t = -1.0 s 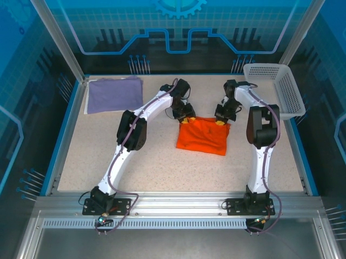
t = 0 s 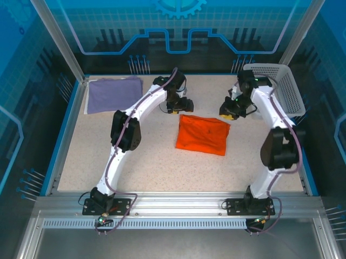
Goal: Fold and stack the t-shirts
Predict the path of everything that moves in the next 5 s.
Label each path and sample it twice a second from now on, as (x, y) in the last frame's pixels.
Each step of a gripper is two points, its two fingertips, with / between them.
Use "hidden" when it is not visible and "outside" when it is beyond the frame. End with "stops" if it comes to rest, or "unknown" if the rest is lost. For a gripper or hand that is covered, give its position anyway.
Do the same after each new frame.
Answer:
folded orange t-shirt: (202, 135) (202, 135) (202, 135) (202, 135) (203, 136) (198, 134) (170, 120) (146, 107) (132, 98) (125, 92) (120, 89)
robot's left gripper: (178, 113)/(190, 112) (176, 117)/(186, 117) (176, 118)/(185, 118) (179, 119)/(188, 119) (189, 123)/(189, 123) (183, 118)/(183, 118) (152, 102)/(153, 102) (130, 87)/(131, 87) (122, 72)/(123, 72) (108, 70)/(109, 70) (107, 78)/(108, 78)
robot's right gripper: (220, 116)/(224, 118) (230, 142)/(239, 146) (238, 150)/(246, 155) (237, 153)/(246, 158) (237, 158)/(246, 163) (236, 157)/(244, 162) (235, 158)/(243, 162) (234, 156)/(241, 161) (234, 156)/(241, 161) (233, 155)/(239, 160) (233, 159)/(240, 163)

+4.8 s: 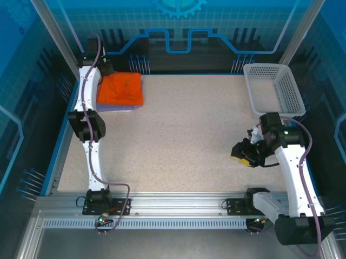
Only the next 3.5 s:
robot's left gripper: (105, 72)/(106, 72) (105, 78)/(106, 78) (81, 72)/(98, 65) (97, 118)/(117, 113) (111, 132)/(128, 132) (113, 122)/(130, 122) stops
robot's right gripper: (232, 156)/(239, 161) (233, 161)/(241, 166) (225, 149)/(243, 158) (229, 125)/(251, 124) (233, 140)/(254, 138) (224, 126)/(242, 123) (222, 122)/(239, 118) (222, 122)/(239, 119)

